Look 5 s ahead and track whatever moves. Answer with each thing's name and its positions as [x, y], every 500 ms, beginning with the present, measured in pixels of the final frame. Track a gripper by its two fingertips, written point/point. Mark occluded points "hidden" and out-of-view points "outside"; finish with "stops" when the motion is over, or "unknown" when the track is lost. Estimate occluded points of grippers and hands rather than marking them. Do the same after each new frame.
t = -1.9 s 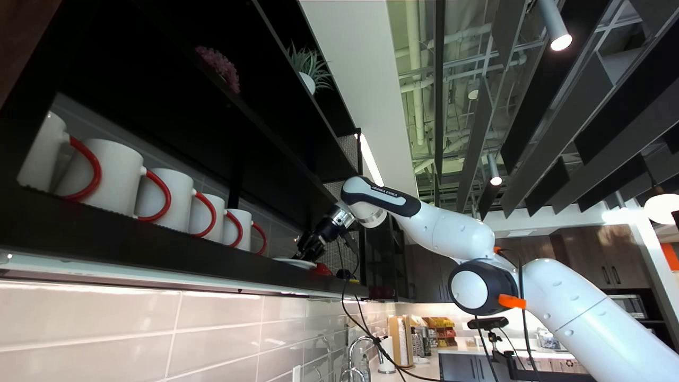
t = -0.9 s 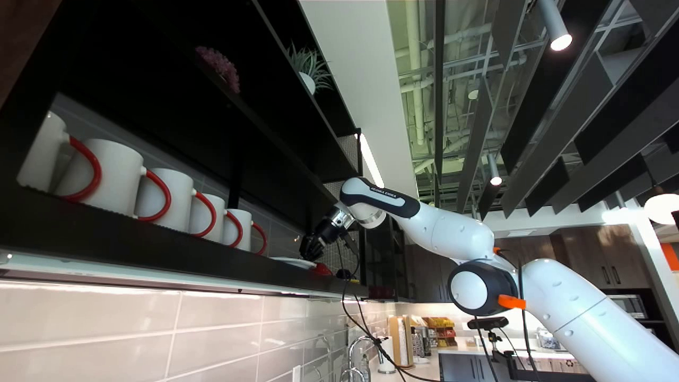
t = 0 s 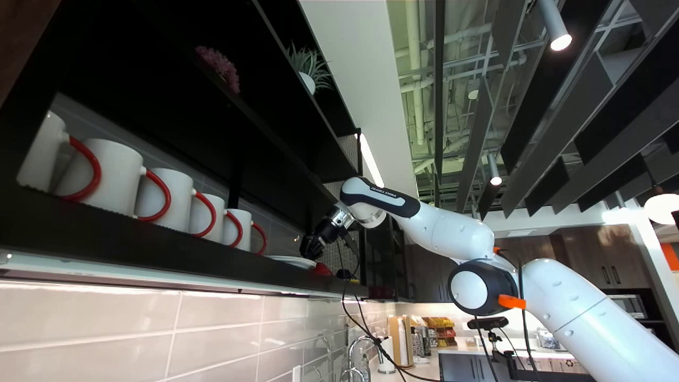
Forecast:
white plate: [291, 259] [292, 260] [294, 261] [293, 259] [290, 253] [298, 247] [305, 233] [317, 218] [344, 221] [356, 236] [360, 244]
gripper: [297, 268]/[297, 268] [297, 266]/[297, 265] [297, 261]/[297, 261] [297, 258]/[296, 258] [303, 247]/[303, 247] [316, 232]/[316, 232] [325, 217]/[324, 217] [337, 204]/[337, 204] [359, 207]/[359, 207] [368, 225]/[368, 225] [368, 229]/[368, 228]

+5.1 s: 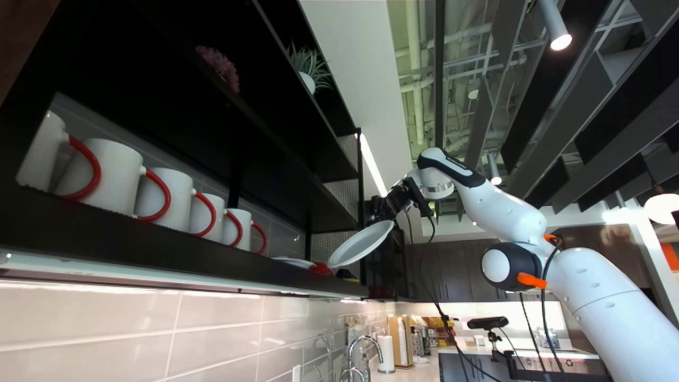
white plate: [360, 244] [362, 263] [372, 294] [378, 329] [379, 345] [382, 351] [390, 369] hidden hidden hidden hidden
gripper: [368, 229]/[368, 228] [369, 241]/[368, 241] [377, 269]/[377, 269] [379, 310]/[379, 310] [378, 319]/[378, 319] [380, 327]/[379, 327] [381, 355]/[381, 355] outside outside outside outside

